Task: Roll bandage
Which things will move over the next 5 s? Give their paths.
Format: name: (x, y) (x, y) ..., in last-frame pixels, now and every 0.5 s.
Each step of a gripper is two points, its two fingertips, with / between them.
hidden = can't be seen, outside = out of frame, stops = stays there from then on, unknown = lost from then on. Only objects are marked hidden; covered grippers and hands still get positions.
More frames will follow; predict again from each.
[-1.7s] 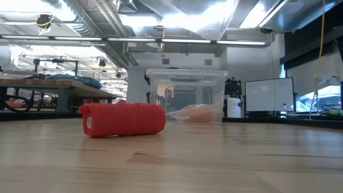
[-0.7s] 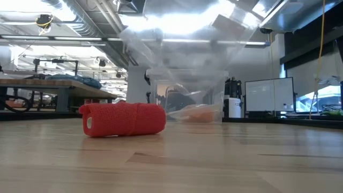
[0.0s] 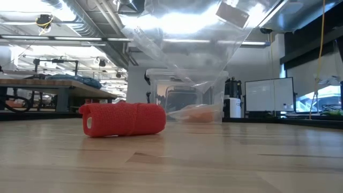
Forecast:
clear zip bag: (192, 33) (188, 39) (184, 44) (180, 49) (265, 75) (273, 110) (273, 119) (271, 120) (262, 122) (256, 114) (249, 106)
robot's left gripper: outside outside outside outside outside (156, 13)/(157, 3) (158, 16)/(159, 8) (194, 37)/(195, 29) (213, 140)/(213, 144) (209, 142)/(210, 147) (209, 143)/(209, 148)
robot's right gripper: outside outside outside outside (220, 2)/(218, 7) (338, 43)/(320, 47) outside/(332, 112) outside/(318, 139) (329, 151)/(306, 138) (298, 130)/(281, 118) (277, 101)/(264, 93)

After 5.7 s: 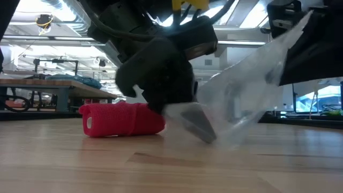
clear zip bag: (238, 95) (219, 88) (199, 80) (204, 89) (204, 88) (205, 89) (205, 89) (205, 89) (205, 89) (206, 89) (210, 90)
robot's left gripper: (207, 141)/(206, 146) (173, 55)/(171, 56) outside (211, 30)/(215, 22) (215, 16)/(218, 5) (205, 33)/(207, 27) (207, 36)/(208, 32) (211, 38)/(212, 36) stops
robot's right gripper: (269, 84)/(267, 83) (252, 54)/(250, 54) (233, 63)/(233, 63) (234, 78)/(233, 78) (233, 78)/(233, 78) (234, 78)/(233, 78) (234, 78)/(233, 78) (234, 78)/(234, 78) (234, 78)/(234, 79) (242, 68)/(241, 69) (221, 28)/(216, 38)

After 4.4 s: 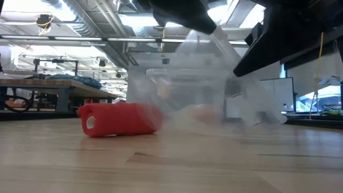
red bandage roll: (121, 120) (119, 120) (119, 120) (118, 120) (114, 119) (116, 120) stops
clear zip bag: (205, 89) (210, 90) (209, 89) (205, 87) (188, 77) (176, 67) (174, 64) (175, 65) (174, 65) (172, 65) (178, 63)
robot's left gripper: (212, 35)/(212, 35) (210, 38)/(210, 38) (213, 35)/(213, 35) (211, 22)/(211, 22) (201, 15)/(201, 15) outside outside (184, 3)/(184, 3) (184, 3)/(184, 3) (184, 4)/(184, 4) (186, 2)/(186, 2)
robot's right gripper: (235, 75)/(234, 75) (225, 22)/(220, 33) (215, 44)/(214, 46) (216, 46)/(215, 47) (226, 62)/(224, 62) (243, 85)/(242, 85) (239, 49)/(233, 53) (230, 10)/(221, 20) (222, 24)/(215, 31) (212, 39)/(209, 41) (214, 43)/(212, 44)

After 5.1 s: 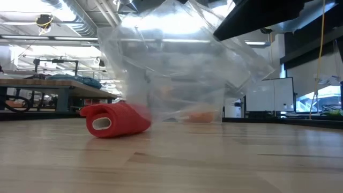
clear zip bag: (180, 62) (193, 70) (197, 70) (200, 70) (196, 70) (193, 70) (196, 70) (196, 74) (188, 65) (155, 39) (122, 63)
robot's left gripper: (186, 1)/(186, 1) outside (205, 38)/(214, 22) (204, 50)/(213, 34) (204, 51)/(213, 36) (213, 39)/(222, 21) (201, 52)/(208, 40) (204, 62)/(209, 53) (200, 35)/(200, 35) (174, 12)/(174, 12) (144, 50)/(144, 50)
robot's right gripper: (218, 40)/(217, 40) (226, 52)/(225, 51) (224, 50)/(224, 50) (225, 51)/(224, 50) (225, 51)/(225, 51) (225, 51)/(225, 50) (225, 51)/(225, 50) (225, 50)/(224, 50) (222, 47)/(222, 46) (169, 48)/(169, 48) (116, 59)/(116, 59)

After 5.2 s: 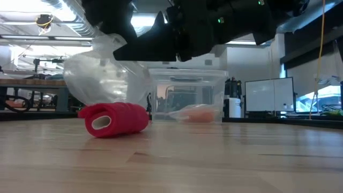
red bandage roll: (115, 120) (116, 120) (118, 120) (118, 120) (118, 120) (118, 120) (118, 120) (118, 120) (118, 120) (119, 120) (129, 120)
clear zip bag: (108, 73) (106, 71) (105, 68) (108, 64) (112, 61) (107, 64) (106, 71) (105, 77) (82, 75) (70, 74) (67, 73)
robot's left gripper: (141, 53)/(141, 53) (129, 52)/(129, 52) (125, 35)/(125, 35) (123, 39)/(123, 39) (131, 34)/(131, 34) (133, 34)/(133, 34) (128, 41)/(128, 41) (113, 46)/(113, 46) (90, 44)/(90, 45) (80, 39)/(80, 39) (75, 37)/(75, 37)
robot's right gripper: (116, 57)/(116, 57) (139, 41)/(142, 43) (183, 43)/(173, 46) (136, 4)/(140, 0) (121, 63)/(123, 56) (118, 83)/(121, 73) (156, 61)/(147, 51) (146, 52)/(149, 44) (110, 82)/(127, 79) (105, 105)/(121, 93) (127, 120)/(136, 102)

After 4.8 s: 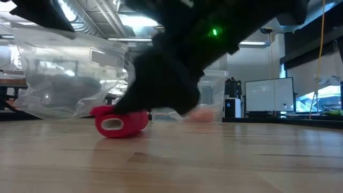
red bandage roll: (120, 121) (142, 118) (154, 117) (152, 99) (150, 54) (147, 10) (123, 12) (121, 38) (122, 57) (124, 60) (119, 41)
clear zip bag: (69, 73) (65, 73) (62, 73) (61, 74) (61, 74) (61, 74) (80, 76) (82, 62) (90, 50) (99, 47) (89, 28)
robot's left gripper: (76, 37)/(76, 37) (75, 37)/(75, 37) (72, 39)/(71, 39) (72, 39)/(71, 40) (72, 40)/(71, 40) (73, 40)/(73, 40) (90, 42)/(90, 42) (91, 41)/(91, 41) (103, 39)/(103, 39) (115, 32)/(115, 32) (135, 11)/(135, 11)
robot's right gripper: (117, 111)/(131, 96) (166, 110)/(168, 90) (170, 108)/(176, 99) (152, 113)/(166, 112) (160, 128)/(165, 126) (165, 27)/(166, 29) (132, 20)/(135, 22) (138, 55)/(140, 55) (133, 67)/(136, 68) (132, 70)/(136, 72) (122, 49)/(127, 51)

